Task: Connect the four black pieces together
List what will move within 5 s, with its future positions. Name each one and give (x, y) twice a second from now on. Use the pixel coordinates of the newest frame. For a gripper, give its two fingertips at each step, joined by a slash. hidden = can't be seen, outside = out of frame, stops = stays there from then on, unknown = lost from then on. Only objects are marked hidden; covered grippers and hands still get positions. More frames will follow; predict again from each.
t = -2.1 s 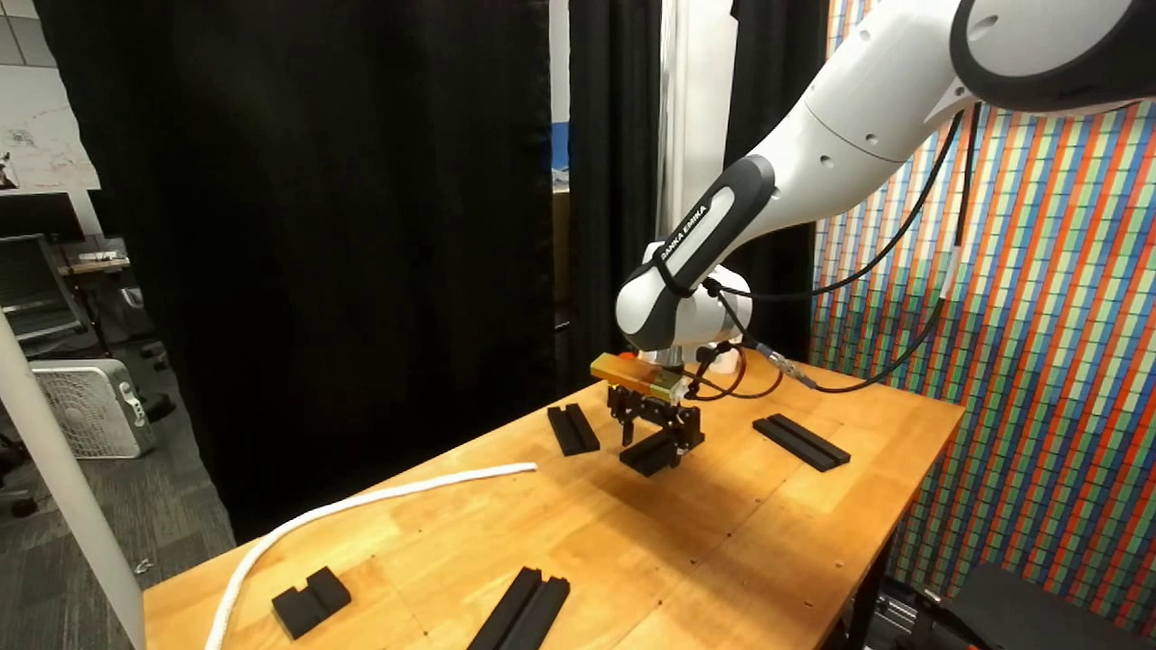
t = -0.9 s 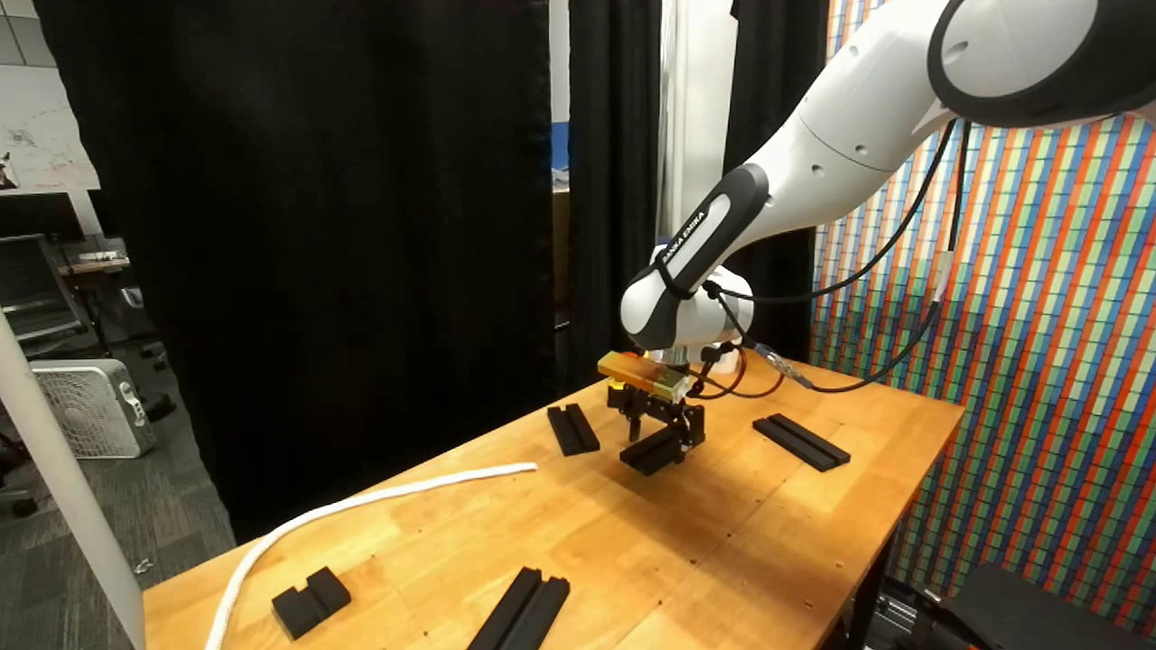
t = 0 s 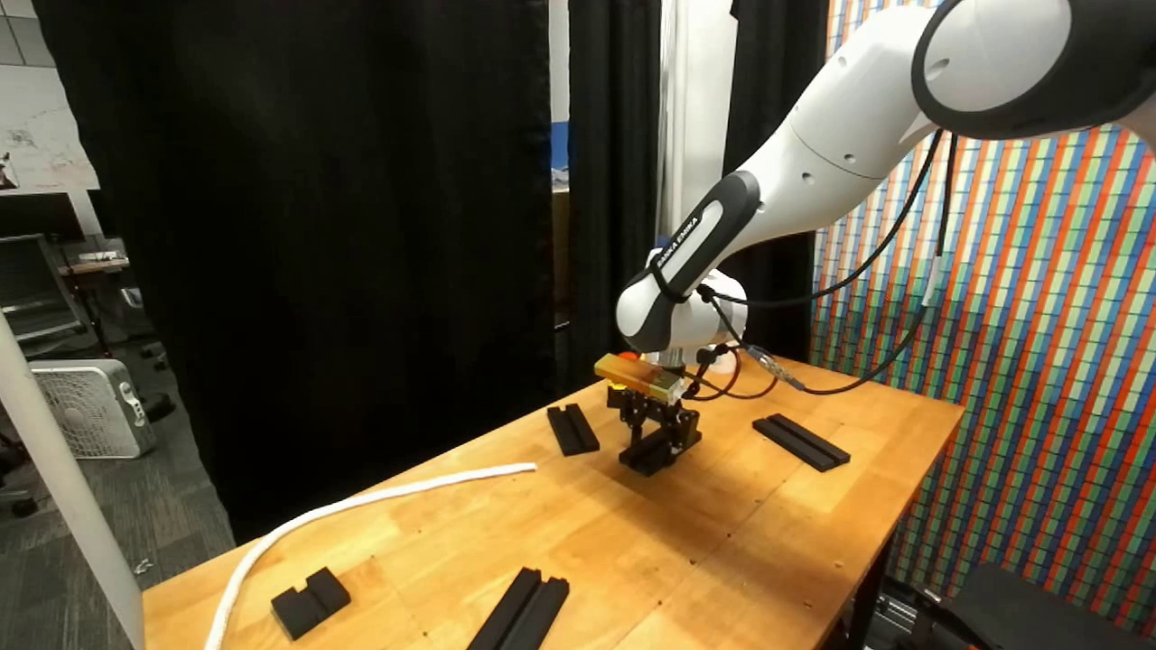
black grooved piece: (657, 450) (610, 477) (569, 509) (567, 521) (568, 530) (570, 539) (571, 548) stops
gripper: (670, 463)/(639, 449) (627, 488)/(592, 474) (592, 518)/(550, 508) (590, 530)/(546, 523) (588, 545)/(542, 539) (590, 553)/(543, 547) (591, 566)/(544, 558) (584, 585)/(538, 569) stops

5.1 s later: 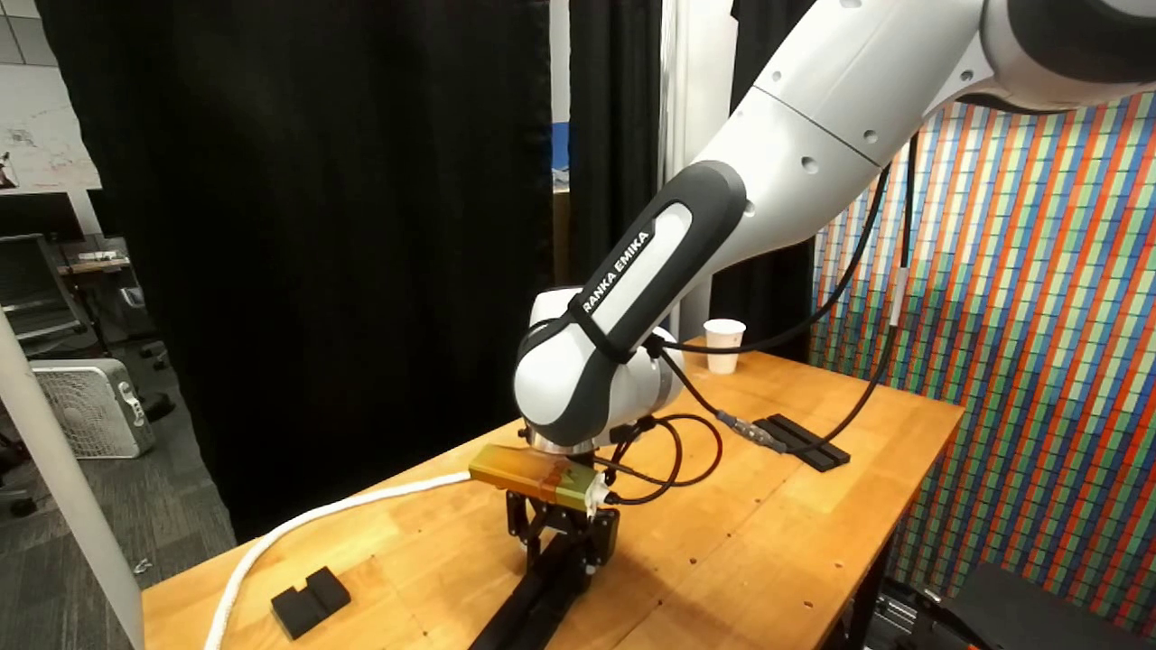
gripper: (583, 586)/(537, 570) (583, 586)/(536, 571) (579, 599)/(515, 577) (576, 560)/(509, 536) (690, 456)/(610, 447) (767, 403)/(684, 408) (810, 383)/(743, 396) (854, 405)/(801, 417) (850, 425)/(805, 440) (843, 426)/(801, 440) (837, 427)/(796, 441)

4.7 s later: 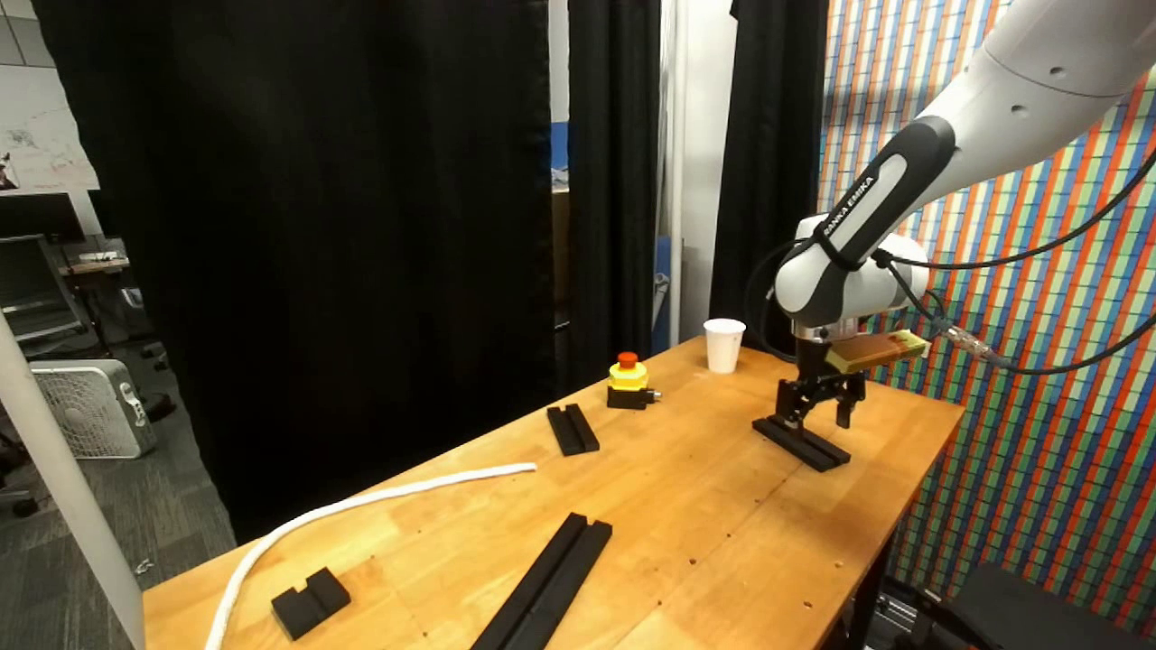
black grooved piece: (800, 442) (799, 442) (797, 442) (786, 442) (754, 442) (723, 442) (664, 447) (632, 455) (614, 465) (605, 478) (605, 483)
gripper: (843, 426)/(800, 439) (831, 430)/(791, 444) (823, 441)/(783, 454) (813, 441)/(784, 450) (807, 446)/(774, 453) (745, 446)/(706, 445) (681, 456)/(641, 445) (650, 467)/(613, 453) (635, 478)/(598, 466) (628, 488)/(590, 477) (628, 492)/(591, 482)

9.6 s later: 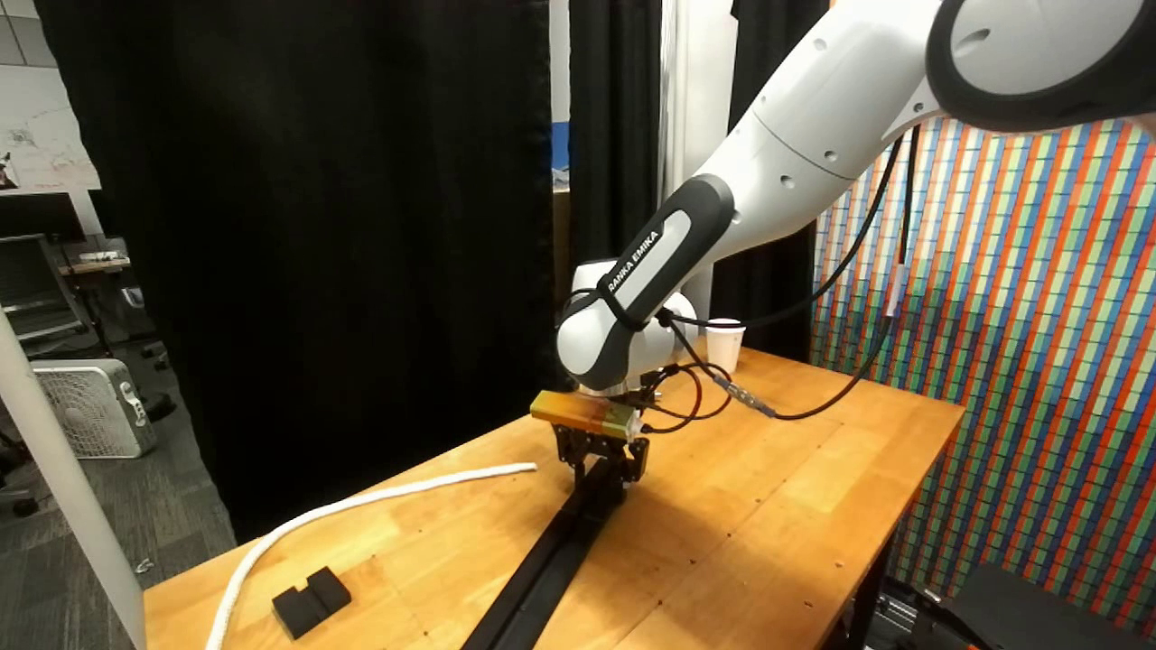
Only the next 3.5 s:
gripper: (621, 498)/(584, 488) (621, 499)/(583, 488) (616, 499)/(579, 488) (608, 499)/(570, 489) (612, 509)/(559, 497) (619, 454)/(555, 454) (673, 394)/(595, 417) (795, 317)/(734, 361)

